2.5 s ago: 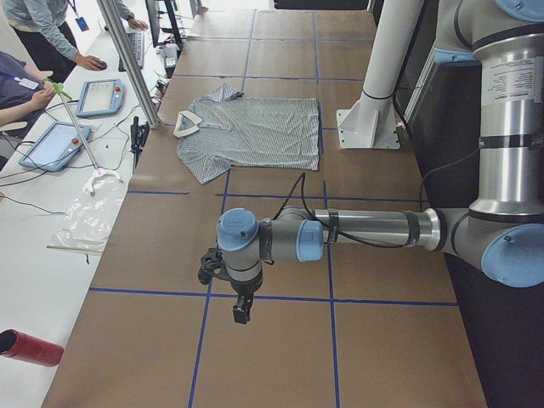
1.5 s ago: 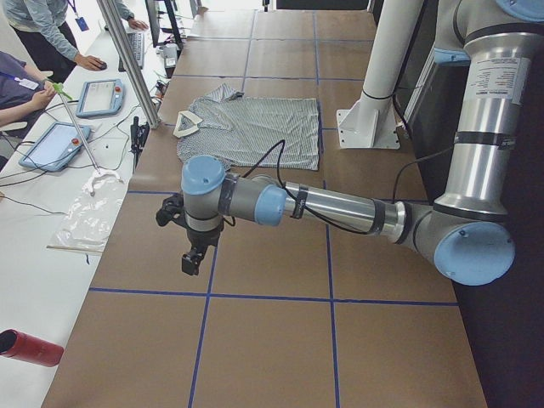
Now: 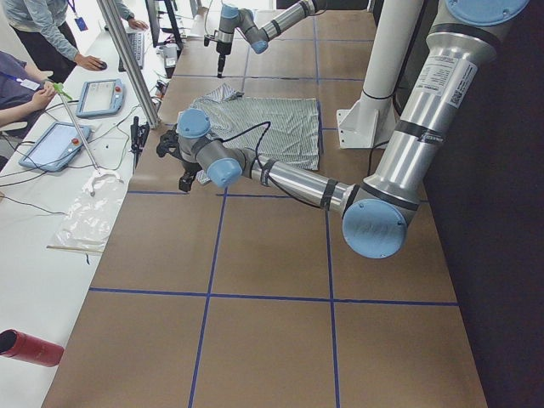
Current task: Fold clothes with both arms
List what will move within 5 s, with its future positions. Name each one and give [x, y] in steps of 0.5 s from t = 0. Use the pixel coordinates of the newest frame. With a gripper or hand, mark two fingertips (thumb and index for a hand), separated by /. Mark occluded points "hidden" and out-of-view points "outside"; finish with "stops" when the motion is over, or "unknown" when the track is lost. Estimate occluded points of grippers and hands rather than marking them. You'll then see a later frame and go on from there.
robot's left gripper: [188, 190]/[200, 169] [190, 182]/[201, 162] [190, 181]/[201, 160] [190, 181]/[202, 161] [189, 181]/[201, 160] [190, 180]/[201, 160] [189, 182]/[201, 161] [189, 181]/[201, 161] [191, 175]/[203, 155] [198, 164]/[204, 145] [195, 173]/[196, 155]
robot's right gripper: [220, 78]/[221, 72] [222, 86]/[223, 79] [224, 89]/[225, 83] [223, 89]/[223, 85] [220, 87]/[220, 87] [216, 84]/[216, 84] [217, 97]/[217, 97] [210, 108]/[210, 107] [210, 111]/[212, 103] [223, 99]/[225, 89] [236, 80]/[235, 70]

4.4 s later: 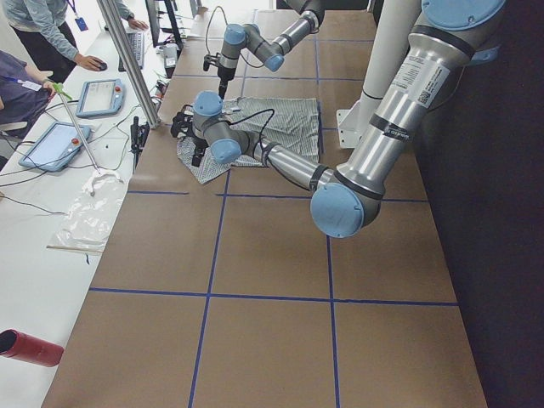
hand of person in grey shirt on the right: [139, 29]/[148, 28] [136, 24]/[144, 25] [132, 18]/[140, 21] [128, 14]/[136, 18] outside outside outside outside outside outside outside
hand of person in dark blue shirt: [49, 86]/[54, 91] [49, 86]/[54, 91] [49, 86]/[54, 91] [49, 86]/[54, 91] [47, 86]/[53, 92] [46, 86]/[51, 93] [43, 87]/[49, 94] [39, 92]/[42, 99] [35, 96]/[34, 103] [32, 92]/[31, 96] [31, 79]/[36, 76]
robot's left gripper: [197, 165]/[205, 145] [194, 170]/[197, 151] [200, 179]/[200, 162] [199, 186]/[200, 169] [201, 187]/[201, 171] [201, 187]/[202, 173] [201, 184]/[202, 173] [202, 172]/[202, 172] [203, 148]/[203, 147] [206, 133]/[206, 133] [207, 133]/[206, 129]
robot's right gripper: [219, 105]/[221, 94] [232, 84]/[232, 73] [244, 73]/[242, 64] stops

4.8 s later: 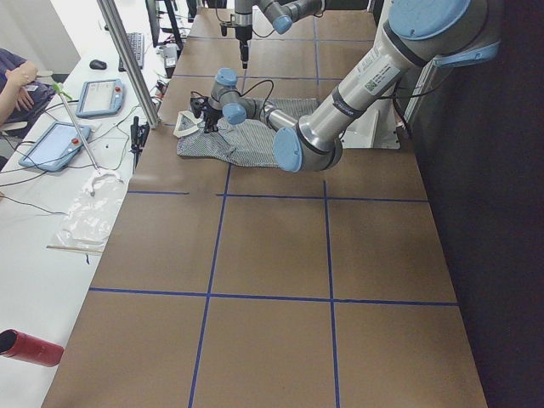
hand of person in dark blue shirt: [31, 77]/[36, 74] [32, 81]/[37, 80] [33, 85]/[39, 86] [32, 84]/[38, 86] [31, 84]/[37, 86] [30, 83]/[37, 86] [31, 84]/[38, 86] [31, 84]/[39, 87] [36, 86]/[44, 90] [43, 89]/[50, 93] [45, 89]/[52, 93]
robot's left gripper: [207, 133]/[206, 133] [209, 131]/[206, 119] [223, 133]/[220, 116] [234, 133]/[233, 116] [237, 134]/[235, 117] [237, 133]/[236, 116] [237, 133]/[236, 116] [237, 134]/[236, 116] [237, 133]/[236, 116] [253, 142]/[251, 125] [297, 157]/[289, 142]
robot's right gripper: [246, 70]/[244, 62] [246, 71]/[245, 64] [254, 75]/[255, 67] [282, 87]/[286, 79] [305, 101]/[309, 92] [311, 107]/[314, 97] [312, 107]/[314, 98] [314, 106]/[315, 102] [314, 103]/[314, 103] stops

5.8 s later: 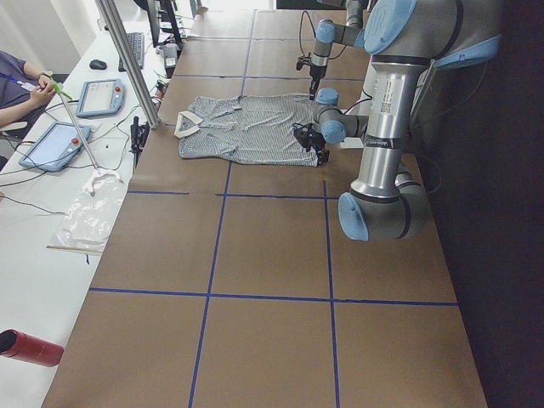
striped polo shirt: [251, 130] [251, 130] [251, 130] [251, 130] [251, 129] [251, 128] [254, 127] [259, 127] [261, 127] [253, 128] [251, 129]
robot's left gripper: [319, 170]/[309, 157] [321, 172]/[311, 160] [322, 171]/[314, 160] [321, 168]/[316, 162] [318, 161]/[317, 161] [320, 149]/[319, 149] [346, 130]/[345, 130] [335, 119]/[335, 118] [293, 124]/[293, 123] [251, 133]/[251, 133] [225, 150]/[225, 150]
robot's right gripper: [312, 101]/[312, 100] [311, 100]/[312, 100] [311, 100]/[311, 100] [310, 99]/[310, 99] [310, 99]/[310, 98] [314, 91]/[315, 91] [328, 77]/[329, 76] [314, 73]/[314, 73] [270, 75]/[270, 74] [240, 82]/[240, 82] [225, 91]/[225, 90]

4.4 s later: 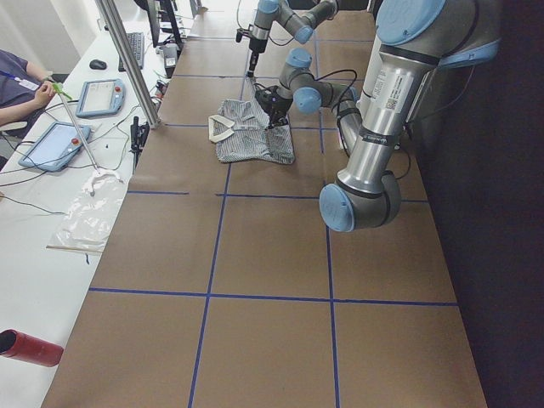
robot's left gripper: [263, 130]/[263, 129] [228, 146]/[228, 145] [221, 157]/[221, 157] [220, 154]/[220, 154] [221, 153]/[219, 150] [225, 157]/[217, 140] [226, 152]/[218, 134] stops
robot's right gripper: [246, 79]/[246, 79] [228, 89]/[228, 89] [221, 90]/[221, 90] [218, 90]/[219, 90] [218, 91]/[219, 89] [220, 93]/[224, 86] [247, 93]/[250, 86] [267, 98]/[270, 90] [274, 104]/[277, 95] stops

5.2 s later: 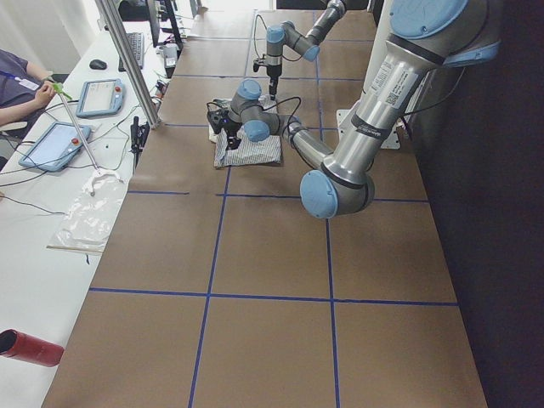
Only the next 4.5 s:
striped polo shirt: [247, 131] [249, 129] [250, 127] [268, 116] [281, 111] [289, 110] [288, 110] [286, 109] [284, 109] [281, 109]
robot's left gripper: [227, 150]/[219, 132] [227, 150]/[219, 132] [227, 149]/[219, 132] [227, 147]/[219, 130] [230, 144]/[222, 126] [260, 139]/[251, 122] [303, 139]/[290, 127] [300, 147]/[288, 136] [296, 144]/[291, 140] [288, 139]/[287, 139]
robot's right gripper: [273, 101]/[275, 96] [274, 101]/[275, 97] [276, 98]/[276, 98] [304, 88]/[304, 88] [338, 87]/[338, 86] [322, 87]/[324, 80] [303, 82]/[306, 78] stops

